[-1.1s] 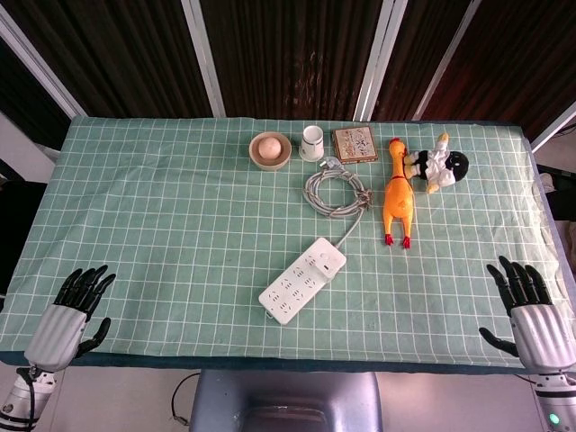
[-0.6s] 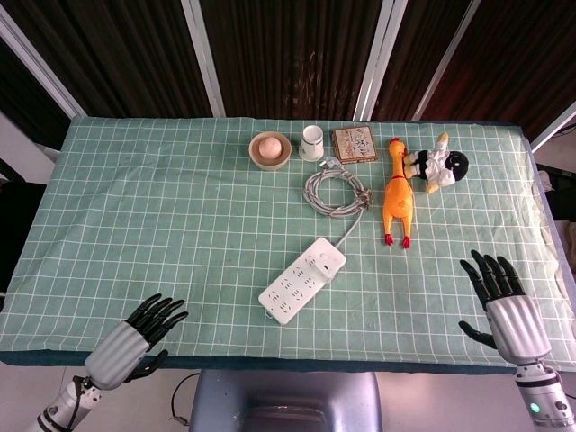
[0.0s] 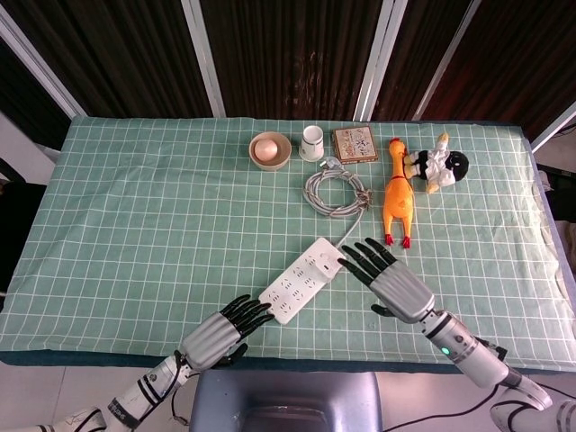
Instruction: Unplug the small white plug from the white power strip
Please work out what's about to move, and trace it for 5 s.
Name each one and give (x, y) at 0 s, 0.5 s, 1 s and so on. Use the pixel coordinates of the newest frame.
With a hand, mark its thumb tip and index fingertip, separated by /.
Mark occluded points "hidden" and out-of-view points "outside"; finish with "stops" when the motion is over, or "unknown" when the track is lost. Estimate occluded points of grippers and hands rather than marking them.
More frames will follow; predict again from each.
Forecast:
left robot hand: (246, 345)/(275, 316) (264, 337)/(292, 310) (270, 336)/(297, 308) (271, 336)/(298, 309) stops
right robot hand: (372, 307)/(338, 260) (359, 298)/(320, 256) (344, 296)/(304, 258) (333, 293)/(295, 258) (329, 286)/(302, 257) (328, 284)/(307, 262) (329, 285)/(307, 263) (329, 284)/(307, 263) (328, 283)/(307, 261) (331, 286)/(310, 264) (333, 285)/(313, 263)

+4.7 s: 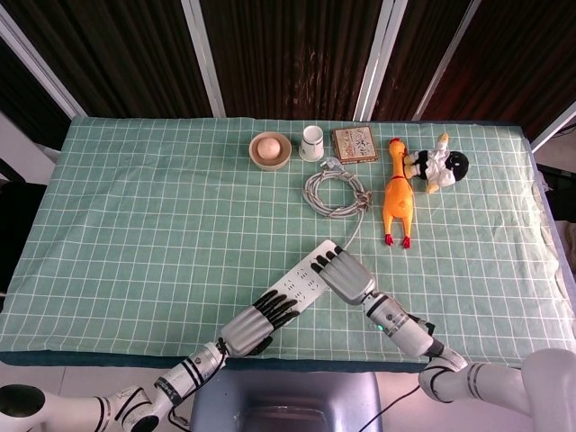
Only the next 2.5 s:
left robot hand: (272, 338)/(300, 312) (270, 338)/(298, 313) (265, 329)/(294, 301) (253, 318)/(279, 288) (223, 311)/(246, 277) (192, 305)/(212, 268)
right robot hand: (333, 287)/(311, 266) (332, 284)/(313, 261) (354, 279)/(337, 255) (389, 283)/(376, 262) (423, 290)/(412, 254) (450, 294)/(438, 235)

